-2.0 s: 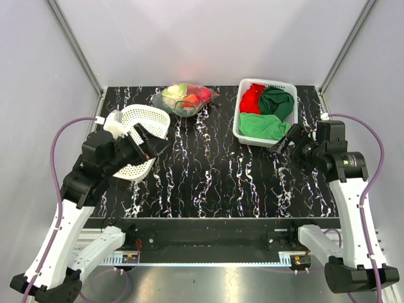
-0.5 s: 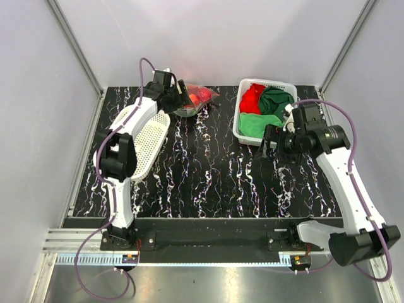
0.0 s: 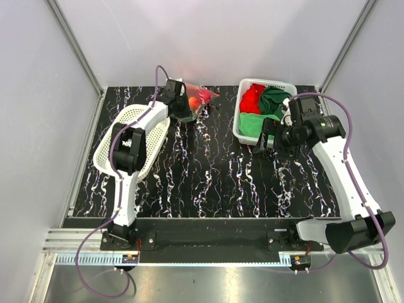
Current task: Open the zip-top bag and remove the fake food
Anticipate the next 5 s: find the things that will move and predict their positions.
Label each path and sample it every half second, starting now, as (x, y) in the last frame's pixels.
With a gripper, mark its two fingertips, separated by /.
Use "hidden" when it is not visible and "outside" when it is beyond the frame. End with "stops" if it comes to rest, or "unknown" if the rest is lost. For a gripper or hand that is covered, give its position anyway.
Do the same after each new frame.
clear zip-top bag with orange zipper: (191, 102) (208, 113) (206, 118) (204, 122) (203, 123) (204, 127) (207, 143) (207, 143) (207, 143) (207, 143) (204, 143)
toy watermelon slice: (191, 92) (209, 100) (209, 104) (207, 106) (206, 107) (204, 112) (198, 131) stops
red toy apple: (204, 96) (224, 110) (225, 113) (224, 116) (224, 116) (223, 119) (217, 128) (217, 128) (217, 128) (216, 128) (214, 130)
toy cauliflower: hidden hidden hidden (194, 117) (195, 117) (196, 126) (204, 154) (204, 154) (204, 154) (204, 154) (199, 154)
orange toy fruit: (193, 103) (212, 117) (213, 121) (211, 125) (211, 126) (212, 130) (217, 145) (217, 145) (217, 145) (217, 145) (213, 146)
red toy chili pepper: hidden hidden hidden (209, 116) (209, 116) (208, 121) (201, 140) stops
robot's left gripper: (192, 115)/(192, 115) (218, 132)/(218, 132) (206, 131)/(217, 129) (201, 124)/(212, 123) (184, 106)/(196, 102) (186, 124)/(196, 120) (186, 142)/(197, 137) (171, 135)/(181, 128) (173, 133)/(184, 124) (175, 135)/(186, 128) (183, 129)/(183, 129)
robot's right gripper: (255, 151)/(276, 157) (257, 157)/(278, 162) (256, 160)/(276, 166) (255, 159)/(276, 164) (253, 155)/(274, 161) (252, 151)/(272, 157) (251, 155)/(270, 160) (251, 154)/(270, 160) (250, 154)/(269, 161) (250, 156)/(270, 163) (250, 153)/(269, 160)

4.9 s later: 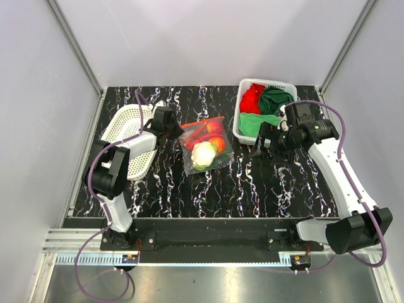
clear zip-top bag with orange zipper: (206, 144) (195, 140) (197, 148) (199, 151) (200, 156) (200, 158) (203, 159) (206, 161) (204, 160) (197, 161) (196, 161)
toy watermelon slice: (198, 131) (200, 126) (207, 141) (209, 147) (209, 149) (207, 151) (205, 154) (206, 156) (205, 155) stops
red toy apple: (215, 128) (214, 136) (218, 153) (219, 159) (219, 161) (217, 167) (217, 173) (220, 175) (218, 173) (213, 172) (213, 172)
toy cauliflower: (204, 155) (184, 152) (182, 154) (183, 156) (183, 162) (182, 164) (187, 162) (192, 165) (188, 163) (179, 162) (179, 162)
orange toy fruit: (217, 145) (202, 150) (201, 159) (201, 162) (203, 167) (201, 171) (201, 173) (206, 174) (203, 173) (196, 172) (196, 172)
red toy chili pepper: (201, 140) (195, 141) (200, 151) (202, 155) (199, 156) (197, 160) (201, 166) (204, 168) (202, 166) (196, 164) (196, 164)
robot's left gripper: (182, 131)/(182, 131) (188, 118)/(188, 118) (200, 135)/(200, 135) (202, 139)/(202, 139) (201, 138)/(201, 138) (190, 138)/(199, 137) (181, 134)/(191, 133) (196, 136)/(197, 136) (194, 134)/(194, 134) (196, 137)/(196, 137) (196, 138)/(196, 138)
robot's right gripper: (251, 155)/(270, 163) (241, 138)/(258, 144) (218, 124)/(231, 124) (204, 137)/(212, 133) (206, 133)/(210, 131) (207, 135)/(207, 135) (206, 139)/(206, 139) (206, 141)/(206, 141) (205, 136)/(210, 134) (194, 133)/(202, 129) (194, 130)/(198, 128)

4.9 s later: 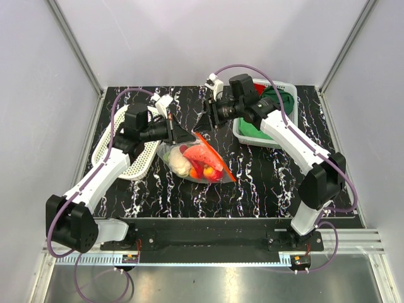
toy cauliflower: (179, 162) (179, 162) (179, 162) (178, 163) (178, 163) (178, 166) (183, 169) (187, 172) stops
orange toy fruit: (196, 172) (196, 172) (196, 172) (195, 173) (196, 173) (196, 173) (198, 178) (200, 181) (204, 177) stops
robot's left gripper: (196, 138)/(196, 138) (196, 138)/(196, 138) (195, 139)/(195, 139) (190, 141)/(195, 142) (196, 140)/(196, 140) (191, 138)/(191, 138) (187, 136)/(187, 136) (189, 136)/(189, 136) (190, 133)/(190, 133) (192, 136)/(192, 136) (193, 138)/(193, 138)
robot's right gripper: (194, 130)/(199, 128) (193, 132)/(197, 130) (194, 133)/(194, 133) (193, 135)/(193, 135) (194, 135)/(194, 135) (200, 142)/(200, 142) (218, 166)/(218, 166) (232, 183)/(232, 183) (221, 163)/(234, 159) (218, 143)/(227, 142) (216, 153)/(221, 152)

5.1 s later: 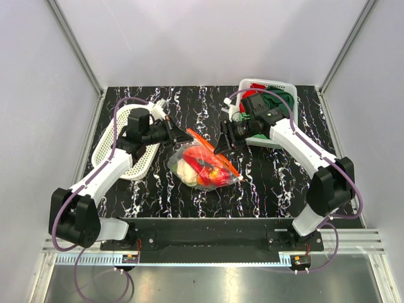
clear zip-top bag with orange zipper: (204, 162) (205, 164) (214, 165) (217, 169) (216, 170) (214, 172) (213, 173) (214, 173) (219, 168) (223, 164) (225, 164)
toy watermelon slice: (203, 157) (204, 158) (210, 162) (211, 165) (210, 169) (208, 175) (207, 175) (208, 172) (216, 164) (220, 165) (192, 150)
red toy apple: (219, 176) (219, 179) (225, 183) (228, 185) (225, 187) (223, 188) (219, 188) (219, 188) (220, 183) (224, 183) (227, 183)
toy cauliflower: (187, 172) (188, 171) (204, 174) (205, 175) (205, 176) (205, 179) hidden hidden hidden hidden (218, 158)
orange toy fruit: (204, 179) (204, 180) hidden hidden hidden (222, 175) (220, 175) (221, 175) (226, 172) (230, 171) (231, 170)
red toy chili pepper: (196, 165) (197, 166) (202, 161) (202, 161) hidden hidden hidden hidden hidden hidden (211, 165)
robot's left gripper: (193, 138)/(193, 138) (197, 140)/(197, 140) (192, 137)/(200, 136) (215, 147)/(218, 146) (212, 160)/(217, 160) (202, 170)/(220, 171) (199, 169)/(217, 172) (206, 167)/(219, 169) (213, 158)/(225, 155) (221, 163)/(231, 157) (197, 154)/(206, 152)
robot's right gripper: (215, 153)/(220, 152) (218, 160)/(219, 160) (225, 156)/(225, 156) (224, 159)/(224, 159) (225, 156)/(225, 156) (225, 157)/(225, 157) (226, 160)/(226, 160) (227, 161)/(227, 161) (231, 169)/(231, 169) (236, 163)/(236, 163) (240, 159)/(240, 159)

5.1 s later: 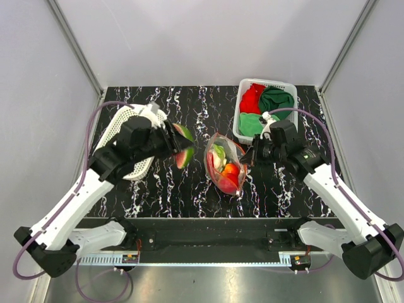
clear zip-top bag with orange zipper: (225, 164) (233, 176) (240, 181) (241, 181) (238, 180) (236, 178) (234, 178) (234, 179) (235, 186) stops
toy watermelon slice: (183, 146) (147, 131) (140, 127) stops
red toy apple: (228, 183) (238, 189) (242, 194) (241, 195) (238, 194) (235, 192) (233, 190) (232, 191) (232, 196) (234, 198) (235, 194)
toy cauliflower: (218, 158) (225, 170) (233, 176) (234, 178) (233, 176) (232, 175) (232, 173) (231, 174) hidden hidden hidden
orange toy fruit: (231, 170) (242, 175) (250, 183) (251, 185) (250, 185) (248, 184) (247, 185) (247, 186) (251, 187) stops
red toy chili pepper: (211, 165) (221, 182) (227, 189) (227, 190) (225, 188) (223, 186) (221, 185) (219, 187) (219, 194) hidden hidden
robot's left gripper: (181, 147)/(191, 143) (136, 136)/(146, 127) (137, 130)/(144, 120) (139, 132)/(148, 117) (145, 126)/(159, 113) (203, 150)/(211, 150) (226, 175)/(233, 178) (225, 180)/(237, 186) (227, 187)/(241, 197) (228, 199)/(242, 209) (225, 194)/(237, 202)
robot's right gripper: (241, 160)/(241, 160) (245, 161)/(245, 161) (249, 163)/(249, 163) (246, 164)/(246, 164) (244, 162)/(244, 162) (240, 158)/(240, 158) (237, 157)/(237, 157) (236, 159)/(236, 159) (241, 169)/(241, 169) (244, 179)/(244, 179) (244, 177)/(244, 177)

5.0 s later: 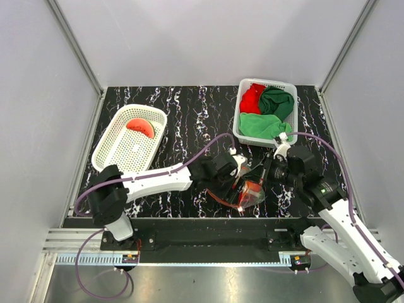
red toy apple: (235, 194) (233, 183) (231, 164) (202, 140) (147, 131) (126, 136) (126, 130) stops
orange toy fruit: (252, 190) (243, 200) (238, 200) (239, 199) (241, 199) (244, 199) (244, 199) (247, 198) (247, 200) stops
red toy chili pepper: hidden (218, 192) (219, 188) (221, 189) (222, 189) (224, 191) (225, 191) (227, 195) (228, 197) stops
robot's left gripper: (224, 193)/(237, 201) (223, 180)/(237, 186) (227, 170)/(242, 176) (190, 142)/(205, 145) (136, 134)/(151, 127) (120, 140)/(133, 134) (118, 135)/(134, 128) (155, 132)/(166, 128) (228, 169)/(236, 174) (240, 181)/(250, 190) (244, 193)/(247, 196)
robot's right gripper: (244, 176)/(244, 176) (245, 178)/(245, 178) (249, 182)/(249, 182) (252, 179)/(252, 179) stops

